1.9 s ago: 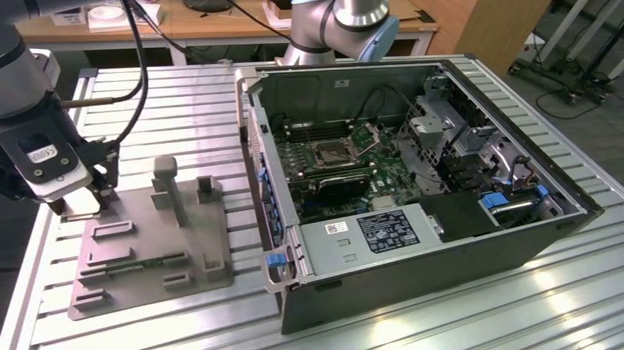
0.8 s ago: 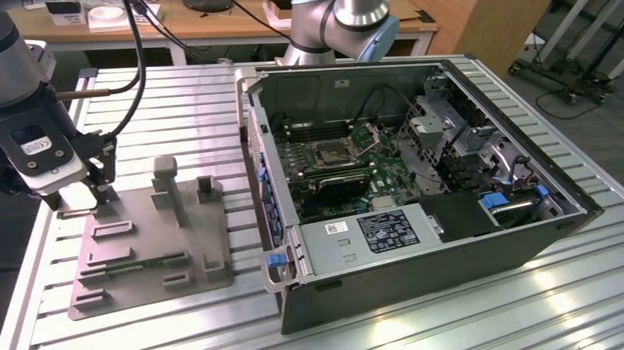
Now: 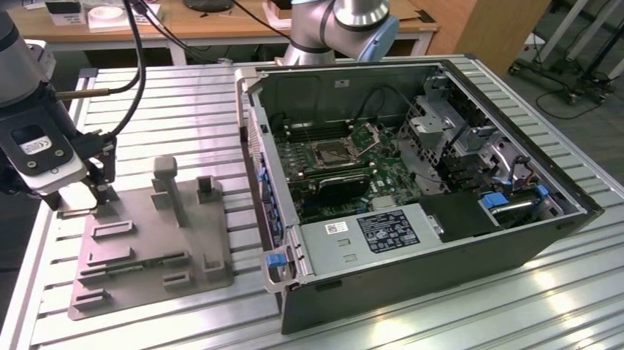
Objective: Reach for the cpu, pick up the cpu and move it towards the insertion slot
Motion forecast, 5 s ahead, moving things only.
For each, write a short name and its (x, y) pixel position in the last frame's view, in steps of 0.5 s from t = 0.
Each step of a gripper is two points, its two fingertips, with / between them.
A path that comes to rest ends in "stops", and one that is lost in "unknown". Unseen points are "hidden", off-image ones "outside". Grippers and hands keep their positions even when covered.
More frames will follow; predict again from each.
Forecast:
square silver CPU: (77, 198) (76, 197) (75, 195) (73, 192) (71, 190) (69, 186) (67, 183) (65, 181) (63, 178) (61, 175) (59, 173)
gripper: (135, 237)/(100, 242) (135, 237)/(100, 242) (134, 235)/(98, 241) (133, 233)/(97, 238) (132, 230)/(95, 236) (130, 228)/(93, 234) (129, 226)/(92, 231) (128, 224)/(90, 229) (127, 222)/(89, 227) (126, 220)/(87, 226) (124, 218)/(85, 223)

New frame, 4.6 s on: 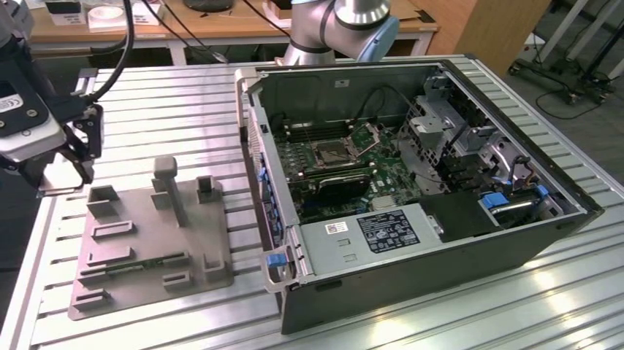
square silver CPU: (60, 175) (59, 173) (58, 171) (56, 169) (55, 167) (55, 167) (53, 166) (51, 163) (48, 159) (44, 155) (40, 150)
gripper: (125, 220)/(87, 225) (124, 217)/(85, 223) (123, 215)/(83, 221) (122, 214)/(83, 219) (122, 214)/(83, 219) (122, 214)/(83, 219) (121, 213)/(82, 218) (120, 209)/(79, 215) (118, 206)/(77, 212) (116, 204)/(75, 209) (114, 200)/(72, 205)

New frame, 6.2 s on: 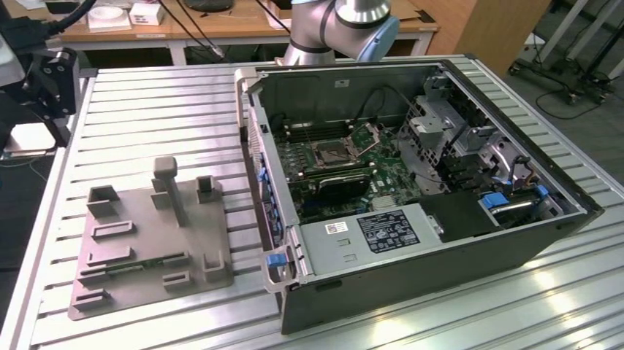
square silver CPU: (30, 138) (30, 138) (29, 137) (32, 137) (37, 136) (38, 136) (39, 136) (42, 135) (45, 135) (48, 135) (50, 135)
gripper: (108, 191)/(64, 196) (107, 190)/(63, 195) (107, 189)/(63, 195) (110, 189)/(66, 194) (113, 189)/(69, 194) (114, 189)/(70, 194) (115, 188)/(71, 193) (117, 188)/(74, 193) (120, 188)/(77, 193) stops

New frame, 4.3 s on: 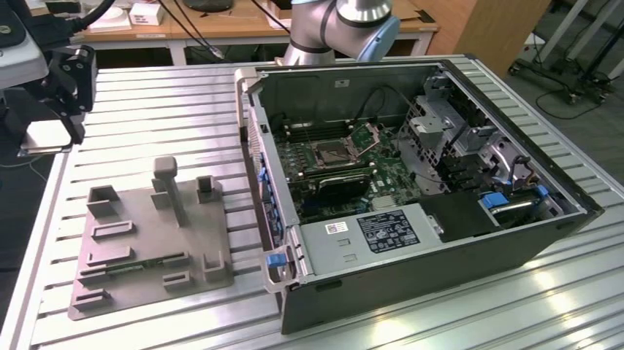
square silver CPU: (47, 135) (49, 135) (52, 135) (55, 134) (59, 134) (61, 134) (63, 133) (62, 131) (62, 130) (67, 130) (71, 129)
gripper: (121, 188)/(78, 193) (123, 187)/(80, 192) (125, 187)/(82, 192) (128, 187)/(85, 192) (131, 186)/(89, 191) (133, 186)/(91, 191) (135, 186)/(93, 191) (135, 186)/(93, 190) (134, 183)/(91, 188) (134, 182)/(91, 187) (139, 182)/(96, 187)

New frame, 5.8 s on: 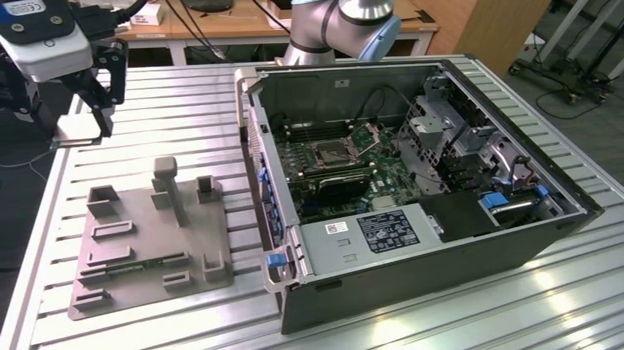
square silver CPU: (78, 128) (80, 128) (83, 127) (85, 127) (87, 127) (89, 127) (91, 126) (93, 126) (95, 126) (98, 126) (102, 125)
gripper: (147, 181)/(105, 186) (150, 181)/(108, 185) (150, 181)/(109, 185) (152, 180)/(110, 185) (153, 180)/(112, 185) (155, 180)/(113, 185) (158, 180)/(117, 184) (159, 179)/(118, 184) (159, 179)/(118, 184) (162, 179)/(121, 183) (168, 178)/(127, 183)

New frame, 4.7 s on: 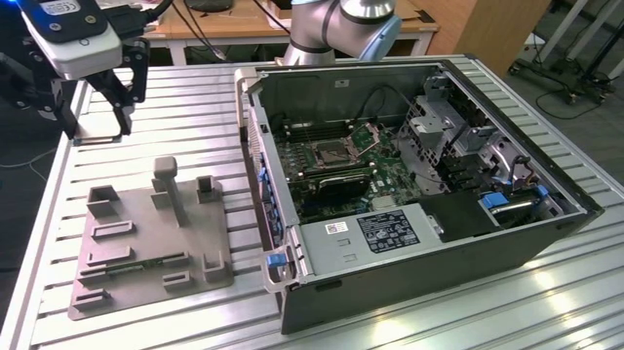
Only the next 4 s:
square silver CPU: (98, 125) (105, 125) (111, 124) (116, 123) (121, 123) (126, 123) (132, 122) (141, 122) (149, 122)
gripper: (164, 178)/(123, 183) (170, 178)/(130, 182) (175, 177)/(135, 182) (180, 176)/(140, 181) (184, 176)/(145, 180) (188, 175)/(148, 180) (193, 175)/(154, 179) (202, 174)/(164, 178) (208, 173)/(170, 177)

